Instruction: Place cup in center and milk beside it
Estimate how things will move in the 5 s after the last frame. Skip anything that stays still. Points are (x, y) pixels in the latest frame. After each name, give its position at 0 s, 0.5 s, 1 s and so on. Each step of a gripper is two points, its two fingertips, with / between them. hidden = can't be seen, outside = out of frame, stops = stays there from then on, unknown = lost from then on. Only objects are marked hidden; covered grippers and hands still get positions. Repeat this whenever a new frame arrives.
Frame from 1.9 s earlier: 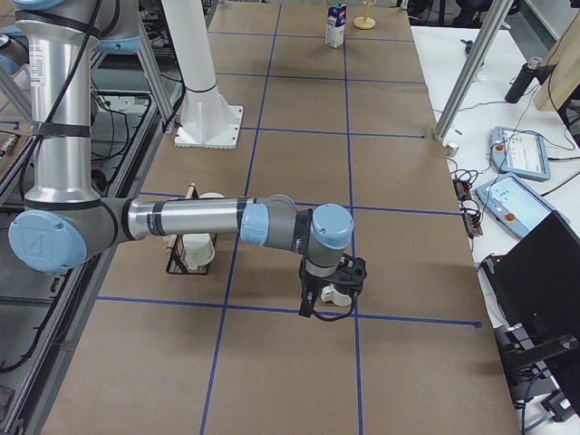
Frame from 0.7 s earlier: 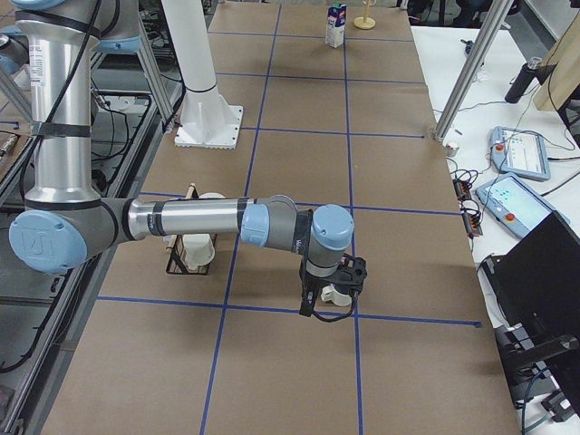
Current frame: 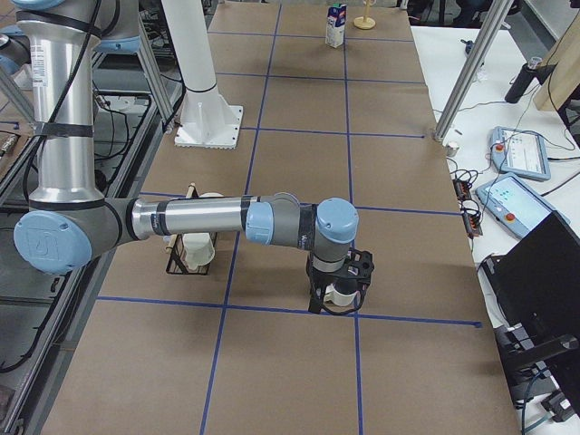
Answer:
white cup with handle: (339, 292) (339, 292) (339, 292) (339, 292) (339, 292) (339, 292) (339, 289) (340, 285) (345, 257) (355, 206) (364, 155)
robot's right gripper: (319, 276)/(314, 307) (323, 282)/(319, 313) (327, 289)/(326, 321) (337, 276)/(339, 307) (344, 274)/(349, 304) (346, 282)/(350, 311) (341, 283)/(345, 312) (342, 287)/(344, 301) (358, 272)/(358, 273) (391, 205)/(391, 206) (379, 151)/(379, 152)

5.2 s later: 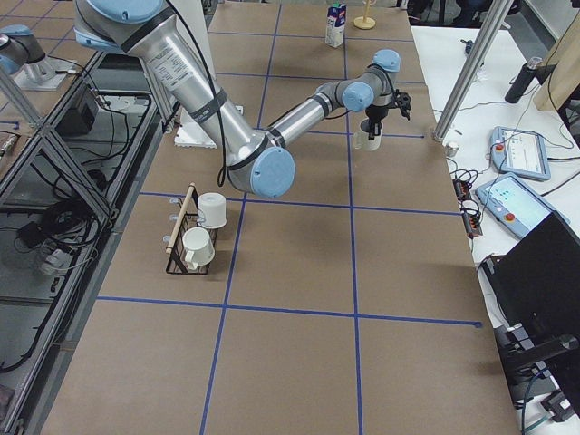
white cup with handle: (368, 137) (361, 134) (354, 131) stops
robot's left gripper: outside outside outside outside outside outside/(336, 2) outside/(333, 7) (340, 3)/(332, 11) (341, 6)/(332, 14) (341, 9)/(332, 18) (340, 12)/(332, 19)
robot's right gripper: (371, 140)/(371, 140) (360, 127)/(360, 128) (353, 127)/(353, 128) (351, 124)/(352, 132) (364, 107)/(365, 125) (373, 124)/(374, 144) (374, 143)/(376, 163) stops

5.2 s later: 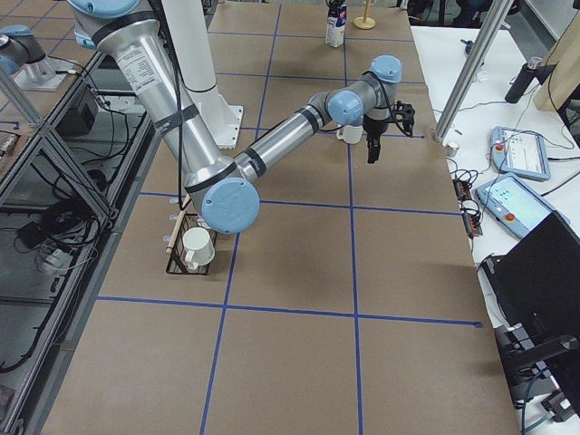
blue and white milk carton: (335, 25) (342, 27) (349, 29) (349, 49) (349, 71) (352, 85) hidden hidden hidden hidden hidden
robot's left gripper: (339, 14)/(333, 19) (341, 14)/(336, 18) (353, 11)/(349, 15) (354, 34)/(352, 39) (352, 61)/(352, 66) (354, 77)/(355, 82) (353, 86)/(353, 91) (352, 88)/(352, 93) (352, 87)/(353, 95) (354, 83)/(358, 91) (353, 70)/(358, 76)
robot's right gripper: (369, 142)/(371, 162) (368, 142)/(370, 162) (366, 141)/(368, 162) (359, 143)/(360, 165) (356, 145)/(357, 167) (354, 145)/(355, 166) (352, 145)/(353, 167) (352, 146)/(353, 168) (350, 149)/(351, 170) (347, 155)/(348, 177) (346, 168)/(346, 189)

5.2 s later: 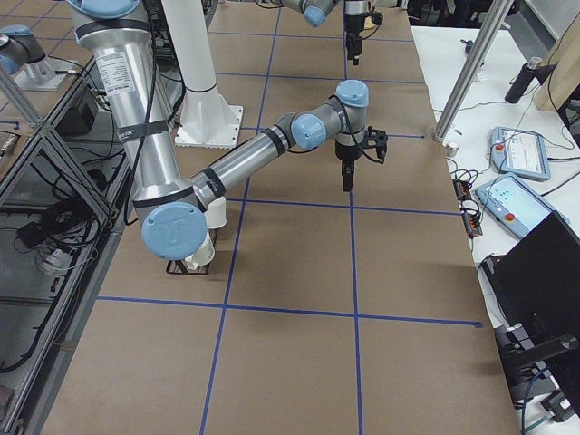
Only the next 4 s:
robot's left gripper: (350, 62)/(355, 67) (350, 31)/(351, 36) (333, 10)/(330, 17) (323, 7)/(322, 15) (322, 2)/(324, 9) outside/(324, 5) stops
robot's right gripper: (347, 169)/(347, 191) (351, 191)/(357, 214) (346, 217)/(348, 243) (327, 244)/(326, 272) (313, 267)/(309, 297) (310, 276)/(303, 306) (310, 278)/(303, 309) (311, 284)/(306, 315) (310, 284)/(305, 316)

